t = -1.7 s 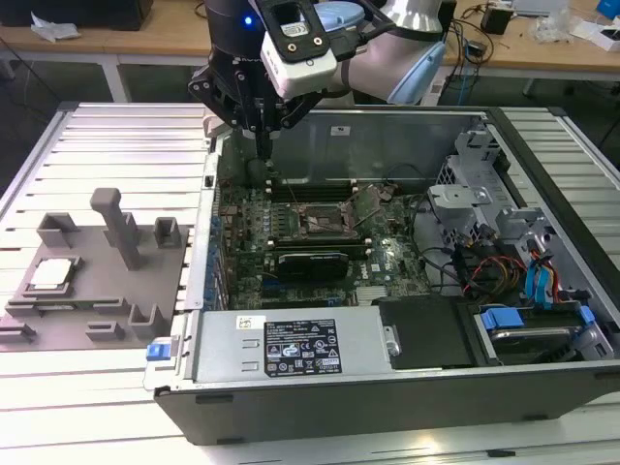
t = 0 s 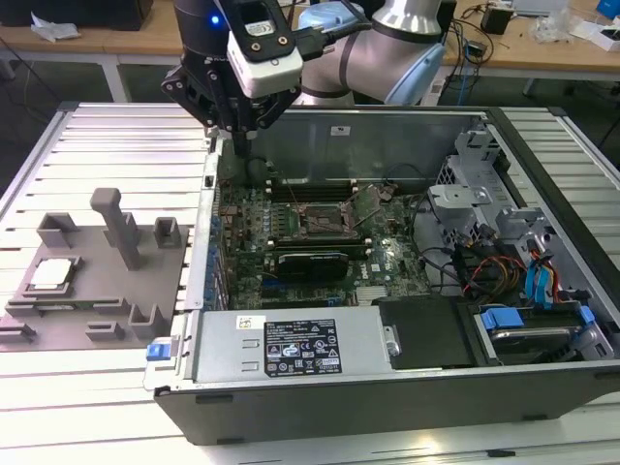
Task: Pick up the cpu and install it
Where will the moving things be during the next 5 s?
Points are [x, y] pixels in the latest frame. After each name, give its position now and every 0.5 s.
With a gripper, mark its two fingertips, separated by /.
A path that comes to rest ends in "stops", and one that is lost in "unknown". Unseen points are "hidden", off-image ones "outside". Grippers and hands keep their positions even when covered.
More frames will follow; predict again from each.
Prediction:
gripper: [246, 159]/[245, 159] [238, 159]/[238, 159] [230, 159]/[230, 159] [220, 159]/[220, 159] [211, 159]/[211, 159] [205, 159]/[205, 159] [198, 159]/[197, 159] [189, 159]/[188, 159] [181, 159]/[180, 159] [173, 160]/[173, 160] [166, 160]/[165, 160]

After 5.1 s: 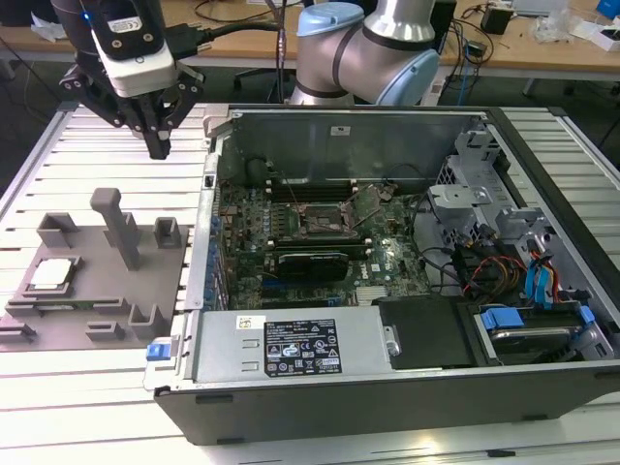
gripper: [165, 160]/[164, 160] [157, 160]/[157, 160] [146, 160]/[145, 160] [134, 161]/[133, 161] [123, 162]/[123, 162] [113, 163]/[112, 163] [102, 164]/[102, 164] [91, 166]/[91, 166] [81, 169]/[81, 169] [72, 173]/[71, 173] [63, 176]/[62, 176]

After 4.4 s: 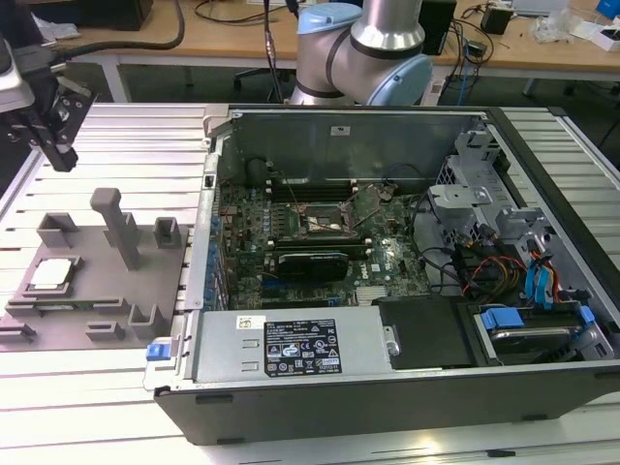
gripper: [74, 172]/[73, 172] [64, 176]/[64, 175] [55, 178]/[54, 178] [43, 183]/[42, 183] [42, 192]/[42, 192] [41, 202]/[40, 202] [42, 209]/[41, 209] stops

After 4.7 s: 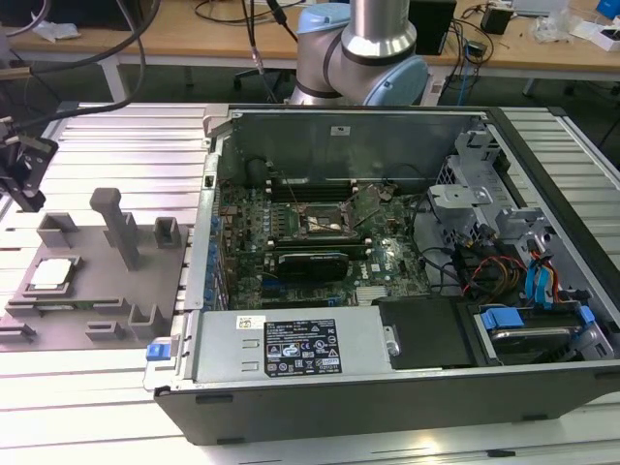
gripper: [42, 211]/[42, 211] [43, 215]/[43, 215] [44, 218]/[43, 218] [44, 220]/[43, 220] [44, 224]/[44, 224] [47, 232]/[46, 232] [46, 239]/[46, 239] [46, 246]/[45, 246] [44, 251]/[44, 251] [46, 256]/[45, 256] [47, 264]/[46, 264]

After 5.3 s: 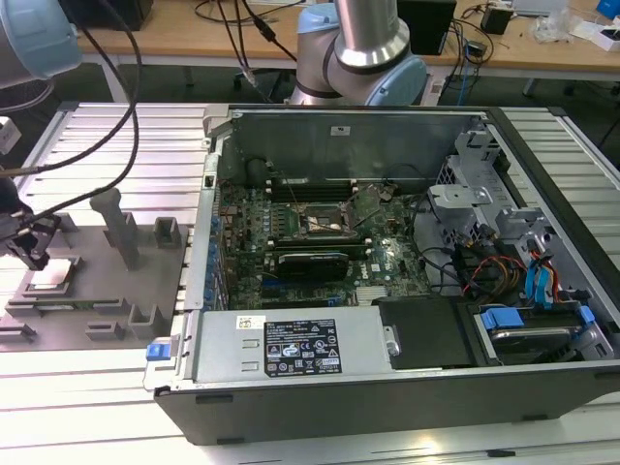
gripper: [47, 268]/[47, 268] [50, 271]/[50, 271] [51, 272]/[51, 272] [51, 272]/[51, 272] [58, 272]/[44, 272] [64, 272]/[37, 272] [66, 272]/[34, 271] [67, 272]/[35, 272] stops

